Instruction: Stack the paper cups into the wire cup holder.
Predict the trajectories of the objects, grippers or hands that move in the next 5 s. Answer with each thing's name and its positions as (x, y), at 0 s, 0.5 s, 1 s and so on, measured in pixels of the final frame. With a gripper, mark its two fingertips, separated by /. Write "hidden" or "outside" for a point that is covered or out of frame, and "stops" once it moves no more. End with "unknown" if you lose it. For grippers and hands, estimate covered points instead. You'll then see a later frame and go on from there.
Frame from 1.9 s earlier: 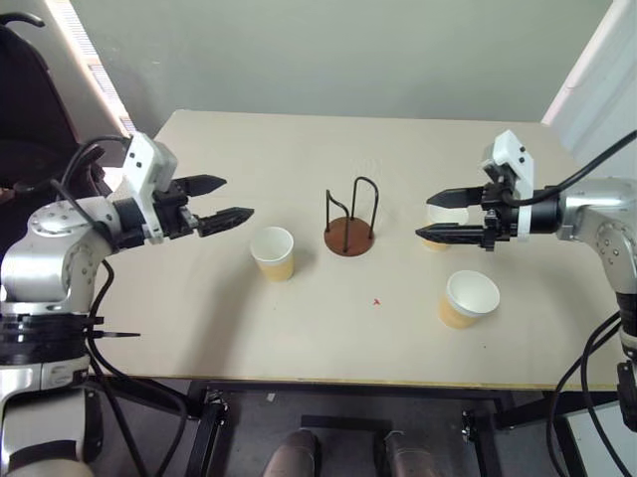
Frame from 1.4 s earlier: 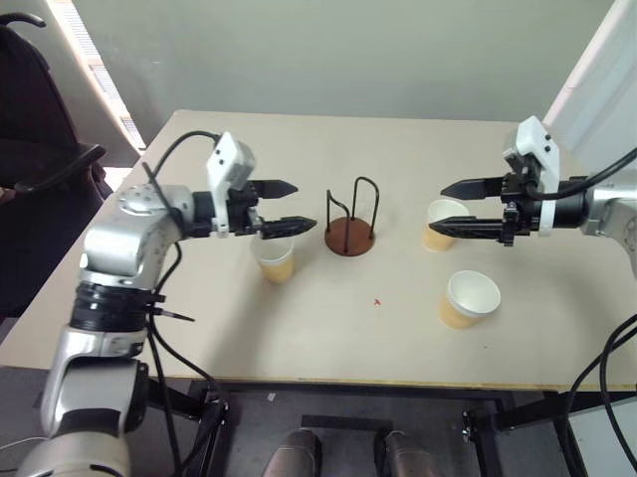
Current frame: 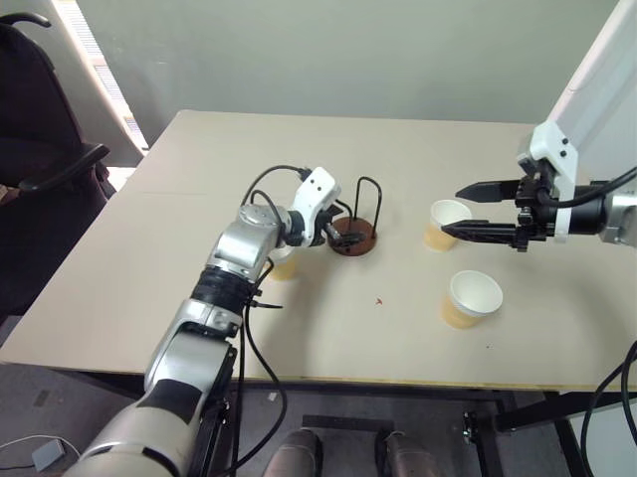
wire cup holder with wooden base: (350, 222) (348, 218) (365, 244) (381, 272) (382, 285) stops
yellow and white paper cup: (445, 225) (445, 225) (445, 225) (445, 225) (445, 225) (445, 225) (445, 225) (445, 225) (451, 212) (418, 218) (389, 240)
left gripper: (346, 212)/(365, 236) (352, 211)/(359, 222) (366, 239)/(367, 243) (380, 267)/(381, 271) (379, 286)/(380, 290) (340, 240)/(345, 266) (310, 208)/(320, 243) (302, 198)/(314, 233) (302, 201)/(313, 236) (305, 213)/(314, 248) (310, 220)/(316, 256)
right gripper: (455, 195)/(440, 229) (463, 199)/(448, 232) (487, 205)/(474, 241) (506, 213)/(496, 253) (492, 217)/(486, 258) (466, 196)/(458, 232) (449, 199)/(441, 235) (444, 215)/(438, 246) (452, 212)/(447, 227) (426, 223)/(421, 232) (399, 245)/(394, 256)

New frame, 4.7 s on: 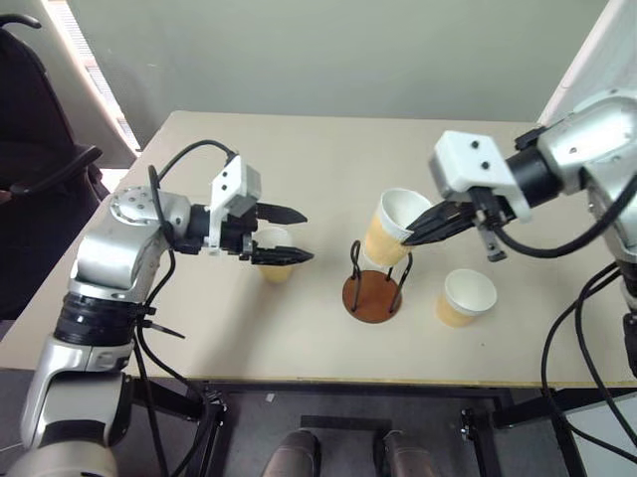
yellow and white paper cup: (394, 228) (385, 248) (380, 267) (377, 278) (377, 278) (377, 278) (377, 278) (377, 278) (377, 278) (385, 280) (385, 280)
yellow and white paper cup: (273, 253) (273, 253) (273, 253) (273, 253) (273, 253) (266, 254) (295, 225) (358, 191) (387, 225) (384, 248) (388, 273)
left gripper: (308, 220)/(315, 255) (312, 220)/(317, 256) (289, 231)/(293, 271) (268, 242)/(267, 282) (262, 244)/(263, 276) (271, 268)/(273, 274) (297, 241)/(301, 247) (355, 213)/(360, 220) (382, 242)/(386, 249) (376, 263)/(379, 270) (401, 260)/(374, 290)
right gripper: (405, 234)/(400, 244) (394, 252)/(389, 263) (389, 219)/(389, 243) (381, 207)/(386, 240) (381, 210)/(385, 242) (383, 220)/(387, 251) (399, 222)/(402, 252) (431, 224)/(432, 256) (456, 221)/(454, 258) (454, 227)/(450, 263) (454, 233)/(450, 269)

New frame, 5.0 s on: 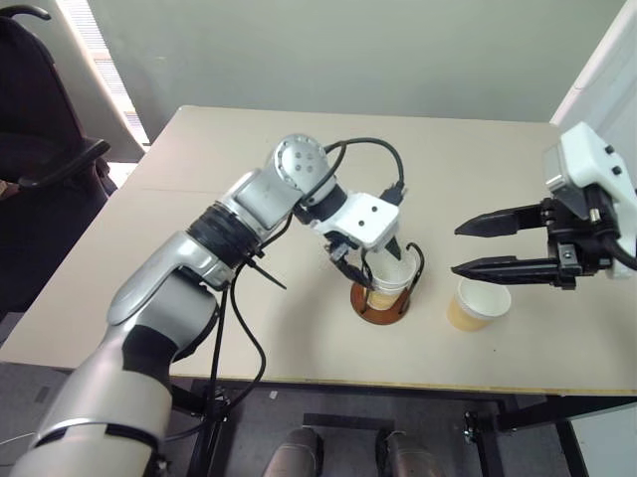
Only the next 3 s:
yellow and white paper cup: (470, 299) (470, 299) (470, 299) (470, 299) (447, 261) (412, 211) (402, 238)
left gripper: (401, 260)/(374, 290) (390, 203)/(370, 252) (350, 204)/(339, 252) (321, 205)/(317, 252) stops
right gripper: (454, 233)/(450, 269) (468, 273)/(464, 308) (468, 288)/(464, 319) (465, 298)/(459, 326) (444, 273)/(438, 284) (417, 227)/(411, 237) (408, 251)/(403, 261)

